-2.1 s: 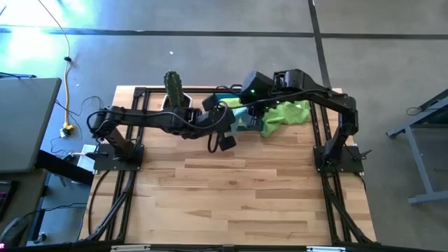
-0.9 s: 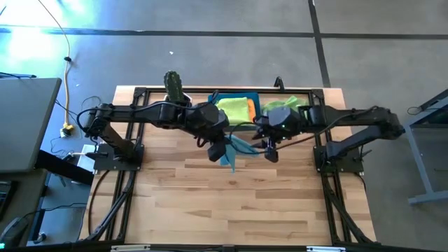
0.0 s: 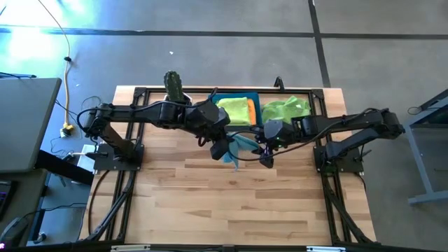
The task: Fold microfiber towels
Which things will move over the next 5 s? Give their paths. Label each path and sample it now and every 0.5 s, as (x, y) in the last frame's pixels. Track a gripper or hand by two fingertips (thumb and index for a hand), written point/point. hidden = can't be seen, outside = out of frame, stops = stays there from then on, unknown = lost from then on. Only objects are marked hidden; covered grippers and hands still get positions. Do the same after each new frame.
light blue towel: (239, 146) (239, 138) (237, 117) (236, 104) (236, 92) (235, 93) (235, 102) (234, 108) stops
hand on the left: outside outside outside outside (189, 237)/(186, 229) (188, 233)/(186, 224) (191, 244)/(190, 237) outside outside outside outside
robot's left gripper: (234, 140)/(234, 140) (227, 130)/(228, 131) (223, 108)/(223, 109) (221, 97)/(221, 97) (224, 81)/(224, 82) (225, 75)/(225, 75) (223, 101)/(223, 102) (222, 117)/(220, 122) (211, 116)/(210, 124) (215, 109)/(216, 117) (224, 86)/(228, 94)
robot's right gripper: (252, 153)/(254, 144) (253, 142)/(253, 142) (255, 113)/(255, 113) (253, 103)/(253, 103) (254, 92)/(254, 92) (251, 90)/(251, 90) (249, 111)/(249, 111) (250, 128)/(251, 123) (260, 121)/(262, 115) (277, 125)/(279, 120) (275, 123)/(276, 118)

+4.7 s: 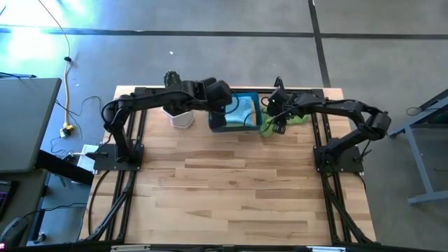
green towel: (283, 114) (283, 115) (278, 134) (272, 168) (271, 175) (271, 174) (271, 174) (270, 174) (270, 176) stops
robot's left gripper: (220, 101)/(222, 109) (225, 78)/(230, 86) (216, 96)/(220, 105) (208, 117)/(210, 126) (208, 131)/(210, 140) (212, 143)/(215, 152) (220, 160)/(223, 169) (218, 143)/(221, 152) (219, 138)/(222, 147) (218, 141)/(220, 149) (214, 141)/(216, 149)
robot's right gripper: (275, 121)/(277, 115) (276, 123)/(277, 122) (266, 139)/(267, 139) (268, 179)/(268, 179) (272, 190)/(272, 187) (287, 193)/(286, 187) (293, 176)/(293, 170) (292, 170)/(292, 164) (286, 165)/(287, 160) (289, 174)/(290, 169) (292, 184)/(293, 179)

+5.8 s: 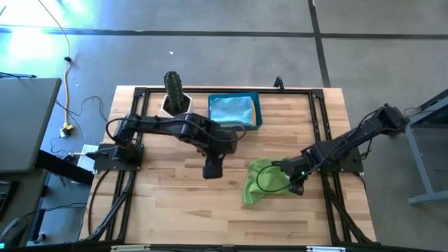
green towel: (268, 179) (268, 178) (269, 178) (269, 178) (269, 179) (268, 180) (268, 180) (267, 180) (267, 179) (265, 175) (261, 163)
robot's left gripper: (218, 153)/(219, 162) (230, 172)/(229, 181) (257, 182)/(255, 191) (283, 178)/(281, 187) (275, 191)/(272, 198) (257, 201)/(253, 207) (249, 197)/(246, 204) (244, 201)/(241, 207) (243, 203)/(243, 204) (231, 192)/(231, 192) (222, 177)/(222, 177)
robot's right gripper: (291, 185)/(291, 185) (289, 191)/(289, 191) (293, 188)/(293, 188) (288, 189)/(288, 189) (289, 184)/(289, 184) (294, 175)/(294, 175) (296, 173)/(296, 173) (297, 172)/(297, 172) (295, 173)/(295, 173) (288, 176)/(288, 176) (279, 166)/(279, 166)

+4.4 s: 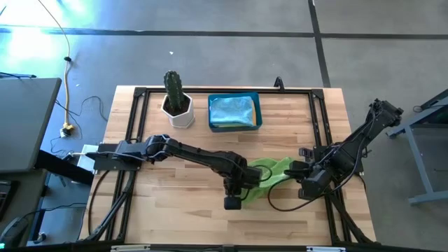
green towel: (265, 177) (262, 165) (258, 153) (255, 141) (251, 134) (242, 159) (246, 120) (239, 133) (232, 145) (236, 148) (241, 151)
robot's left gripper: (234, 194)/(234, 194) (221, 180)/(221, 180) (223, 154)/(223, 154) (222, 123)/(222, 123) (221, 133)/(221, 133) (220, 151)/(220, 151) (214, 96)/(214, 96) (214, 110)/(214, 110) (216, 127)/(216, 127) (208, 91)/(209, 91) (215, 151)/(215, 151)
robot's right gripper: (291, 176)/(291, 176) (282, 170)/(282, 170) (272, 147)/(272, 147) (275, 113)/(275, 113) (271, 120)/(271, 120) (267, 135)/(267, 135) (271, 91)/(271, 91) (269, 93)/(269, 93) (261, 117)/(261, 117) (270, 89)/(270, 89) (277, 144)/(277, 144)

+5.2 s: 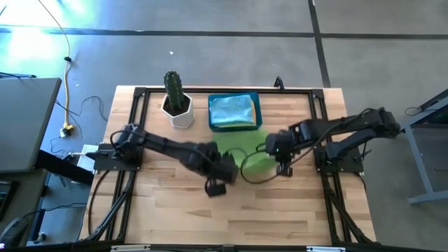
green towel: (242, 152) (240, 166) (241, 167) (240, 167) (239, 165) (236, 162) (234, 160) (231, 154) stops
robot's left gripper: (217, 170)/(217, 170) (223, 200)/(223, 200) (214, 184)/(214, 184) (213, 174)/(213, 174) (209, 167)/(209, 167) (208, 160)/(208, 160) (205, 150)/(205, 150) (204, 141)/(204, 141) (202, 138)/(204, 142) (200, 142)/(202, 149) (204, 164)/(207, 171)
robot's right gripper: (276, 159)/(276, 159) (279, 181)/(279, 181) (270, 163)/(270, 163) (261, 155)/(261, 155) (257, 152)/(257, 152) (256, 147)/(256, 147) (255, 143)/(255, 143) (255, 137)/(255, 137) (254, 141)/(256, 135) (252, 150)/(254, 145) (257, 163)/(258, 157)

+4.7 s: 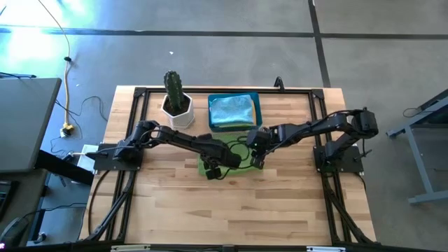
green towel: (230, 153) (230, 153) (230, 153) (230, 153) (231, 153) (234, 153) (239, 155) (238, 155) (237, 155) (239, 155) (247, 158)
robot's left gripper: (205, 152)/(207, 159) (207, 171)/(209, 178) (212, 199)/(215, 206) (220, 200)/(222, 208) (213, 178)/(213, 185) (207, 170)/(206, 178) (210, 165)/(209, 174) (208, 165)/(208, 173) (205, 164)/(204, 172) (199, 162)/(199, 170) (193, 158)/(194, 166)
robot's right gripper: (252, 155)/(253, 150) (259, 166)/(260, 161) (265, 171)/(266, 165) (259, 175)/(261, 170) (254, 173)/(258, 170) (263, 164)/(267, 160) (267, 160)/(271, 157) (269, 156)/(277, 154) (264, 159)/(271, 158) (268, 159)/(268, 159) (285, 159)/(285, 159)

